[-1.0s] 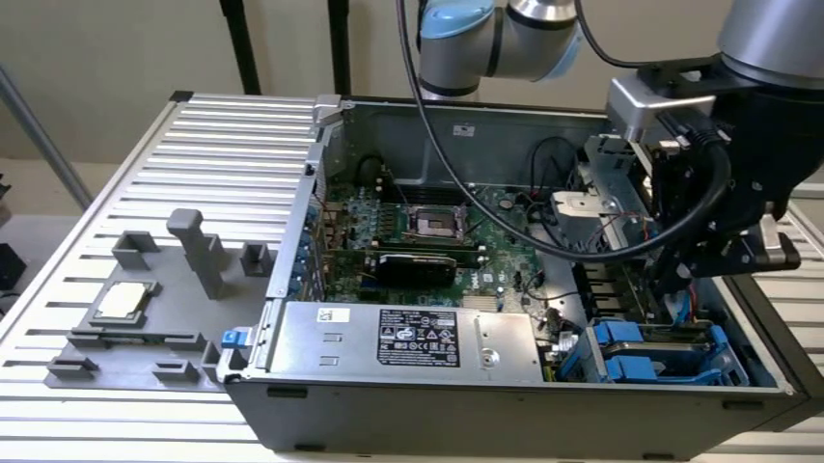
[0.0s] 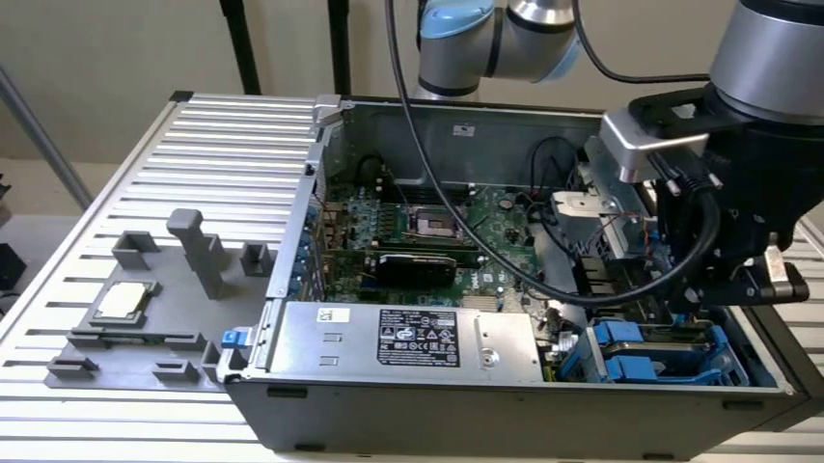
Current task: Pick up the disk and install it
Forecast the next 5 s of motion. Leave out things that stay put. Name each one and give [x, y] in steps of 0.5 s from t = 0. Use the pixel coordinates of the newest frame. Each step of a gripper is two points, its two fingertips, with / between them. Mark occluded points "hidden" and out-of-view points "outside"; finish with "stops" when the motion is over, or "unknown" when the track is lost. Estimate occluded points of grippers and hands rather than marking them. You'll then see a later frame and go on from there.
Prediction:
gripper: [679, 295]/[683, 301] [678, 308]/[682, 315] [673, 312]/[676, 319] [669, 314]/[672, 321] [666, 316]/[669, 323] [665, 316]/[668, 322] [664, 315]/[668, 321] [664, 315]/[667, 322] stops

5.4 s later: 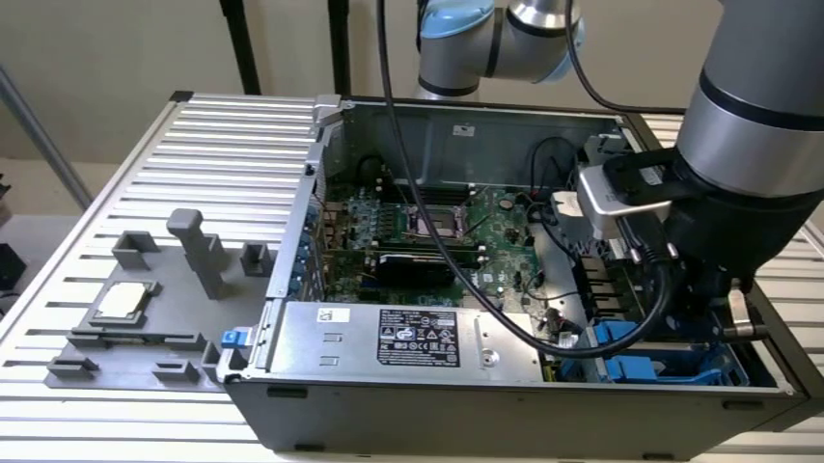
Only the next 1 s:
gripper: [660, 310]/[667, 325] [646, 306]/[653, 321] [641, 305]/[648, 320]

